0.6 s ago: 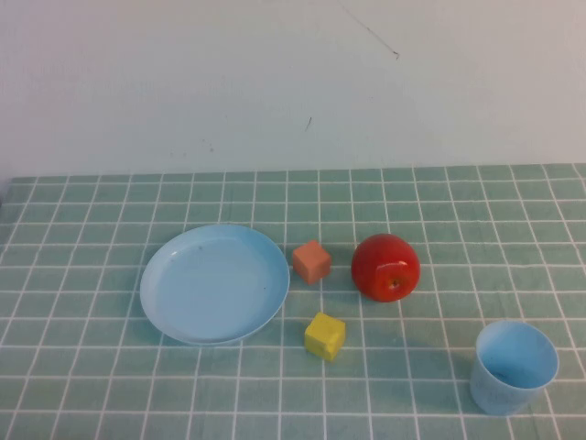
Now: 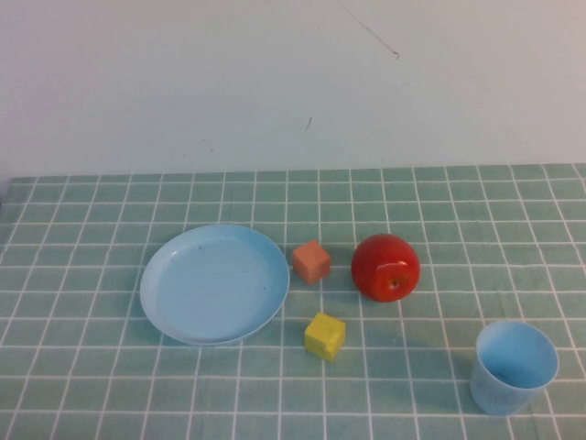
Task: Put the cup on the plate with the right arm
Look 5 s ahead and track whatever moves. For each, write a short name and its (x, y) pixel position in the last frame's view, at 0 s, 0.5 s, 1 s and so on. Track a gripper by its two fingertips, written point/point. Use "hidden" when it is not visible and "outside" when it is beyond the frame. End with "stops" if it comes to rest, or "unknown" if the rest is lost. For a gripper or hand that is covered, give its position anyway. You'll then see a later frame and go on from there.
light blue cup: (514, 368) (514, 368) (514, 368) (514, 368) (514, 368) (514, 368) (514, 368) (514, 368) (514, 368) (512, 368) (502, 339)
robot's right gripper: outside outside outside outside outside outside outside outside (559, 325)/outside (509, 338)/(541, 331) (507, 369)/(516, 367)

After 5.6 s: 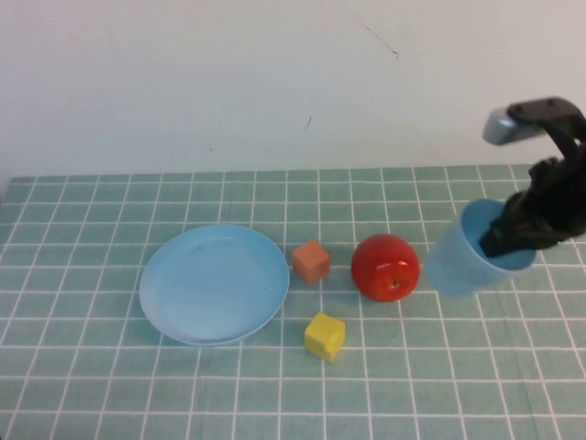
light blue cup: (479, 248) (289, 215) (243, 245) (245, 271) stops
robot's right gripper: (489, 253)/(491, 252) (300, 206)/(302, 204) (250, 237)/(251, 236) (252, 256)/(260, 249) (263, 242)/(274, 231) (313, 123)/(314, 122) (532, 20)/(532, 20) outside outside outside outside

